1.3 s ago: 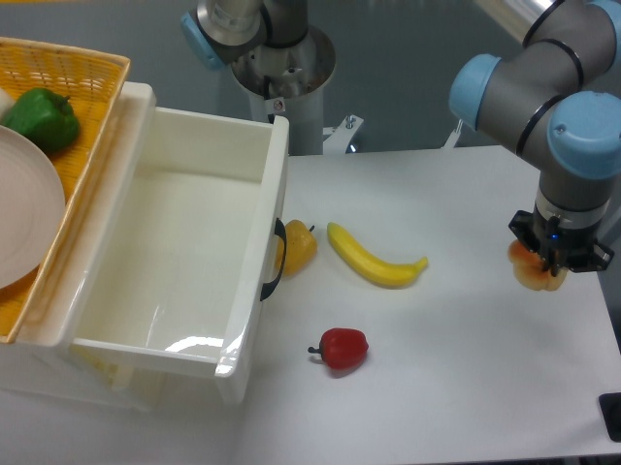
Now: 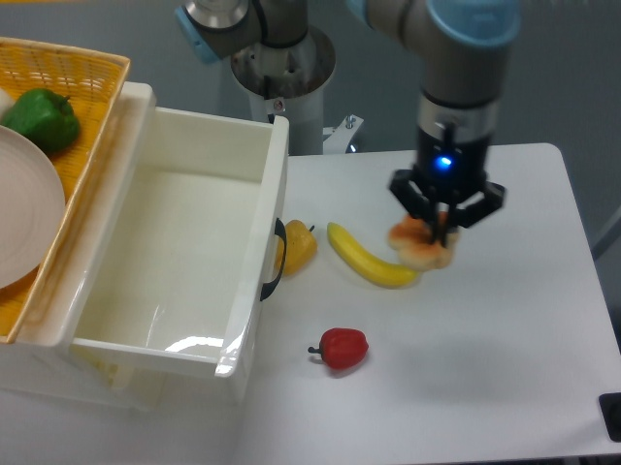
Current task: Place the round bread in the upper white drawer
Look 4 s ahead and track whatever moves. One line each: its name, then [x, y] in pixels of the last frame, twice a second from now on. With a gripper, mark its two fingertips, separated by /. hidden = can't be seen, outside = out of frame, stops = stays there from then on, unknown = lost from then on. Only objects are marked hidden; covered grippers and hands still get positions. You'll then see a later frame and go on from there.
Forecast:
round bread: [423, 243] [293, 240] [211, 238] [201, 240] [203, 248] [211, 265] [205, 273] [197, 273] [197, 273]
gripper: [435, 238]/[435, 238] [307, 233]/[307, 233] [222, 237]/[214, 234] [212, 239]/[153, 216] [205, 239]/[147, 215] [205, 238]/[146, 214] [228, 234]/[168, 211] [389, 213]/[322, 202] [495, 193]/[435, 175]

